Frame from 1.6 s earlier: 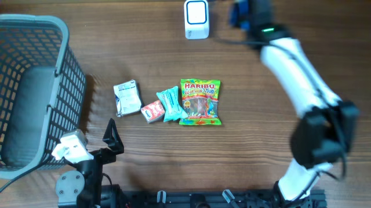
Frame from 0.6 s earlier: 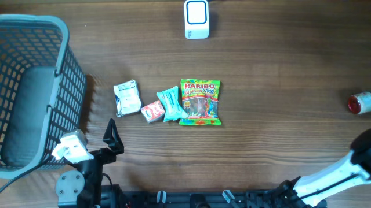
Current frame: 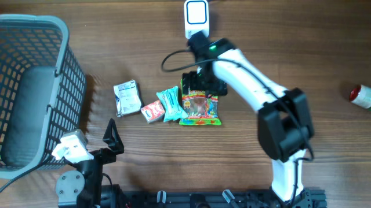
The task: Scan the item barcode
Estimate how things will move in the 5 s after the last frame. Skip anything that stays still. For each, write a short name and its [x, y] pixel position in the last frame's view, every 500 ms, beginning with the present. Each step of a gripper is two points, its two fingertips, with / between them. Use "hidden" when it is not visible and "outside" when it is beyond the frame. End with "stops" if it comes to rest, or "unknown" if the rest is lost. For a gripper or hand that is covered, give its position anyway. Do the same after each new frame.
green Haribo candy bag: [200, 102] [194, 100] [188, 98] [185, 94] [182, 88] [179, 83] [200, 31] [239, 25] [310, 47] [355, 63] [361, 72]
right gripper: [185, 92]/[220, 94] [184, 95]/[205, 96] [184, 97]/[190, 99] [181, 94]/[184, 96] [177, 90]/[179, 92] [173, 86]/[174, 88] [198, 34]/[199, 38] [238, 27]/[239, 30] [308, 44]/[310, 47] [318, 46]/[330, 53] [241, 27]/[272, 44]

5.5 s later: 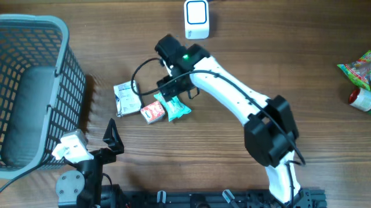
teal packet: [172, 103] [172, 103] [172, 104] [171, 103] [163, 83] [165, 89] [187, 50] [211, 8] [289, 25] [325, 57] [334, 65]
right gripper: [162, 102]/[183, 95] [161, 108]/[182, 97] [164, 111]/[179, 101] [166, 104]/[173, 101] [161, 81]/[165, 84] [167, 81]/[173, 90] [188, 44]/[192, 48] [211, 8]/[215, 11] [282, 14]/[289, 22] [284, 20]/[306, 42] [228, 59]/[245, 75]

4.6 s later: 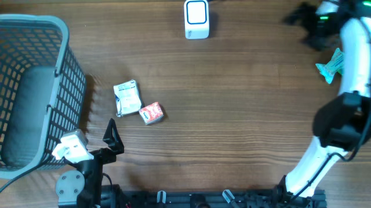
small pink tissue pack: [151, 114] [151, 114] [152, 105] [154, 90] [152, 105] [164, 92] [176, 52] [191, 26] [206, 13] [265, 42] [341, 87]
right gripper: [284, 22]/[310, 47] [208, 72]/[222, 86] [156, 101]/[159, 106] [160, 84]/[162, 89] [158, 92]/[161, 99] [169, 84]/[173, 91] [181, 55]/[184, 60] [195, 29]/[197, 34] [210, 15]/[212, 21] [268, 30]/[275, 44] [328, 55]/[344, 80]

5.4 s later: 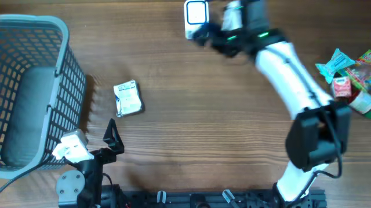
white packet with blue print: [128, 98] [127, 98] [122, 102] [163, 88] [181, 100] [185, 108] [185, 106] [183, 104] [180, 104] [168, 110] [171, 91]
right gripper: [195, 38]/[223, 52] [136, 87]/[144, 98] [126, 108]/[129, 113] [172, 87]/[174, 93] [182, 91]/[188, 102] [172, 102]/[182, 117] [169, 115]/[182, 125] [171, 124]/[185, 126] [169, 105]/[174, 107] [166, 96]/[169, 99] [176, 77]/[178, 80]

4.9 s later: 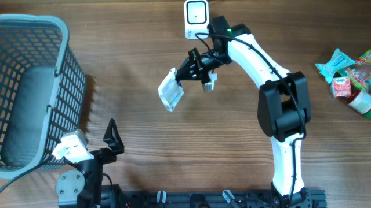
white packet with blue print: [171, 90] [173, 95] [180, 73] [188, 33] [195, 8] [284, 61] [336, 106] [342, 114] stops
right gripper: [175, 76]/[177, 79] [179, 81]/[181, 85] [185, 62]/[187, 66] [192, 28]/[194, 31] [198, 8]/[201, 11] [279, 56]/[283, 59] [333, 55]/[345, 88] [330, 66]/[351, 95] [315, 84]/[345, 98] [301, 98]/[337, 101] [291, 100]/[324, 105]

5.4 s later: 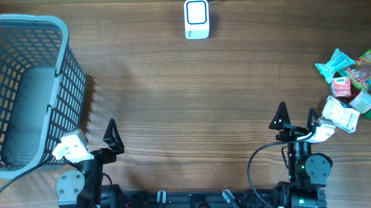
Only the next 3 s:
left gripper: [77, 129]/[112, 119] [85, 118]/[119, 112] [89, 112]/[124, 107] [91, 111]/[127, 108] stops
right gripper: [283, 102]/[312, 108] [283, 102]/[312, 108] [283, 102]/[312, 108] [283, 102]/[312, 108] [281, 103]/[312, 108] [278, 104]/[311, 106] [274, 105]/[310, 105]

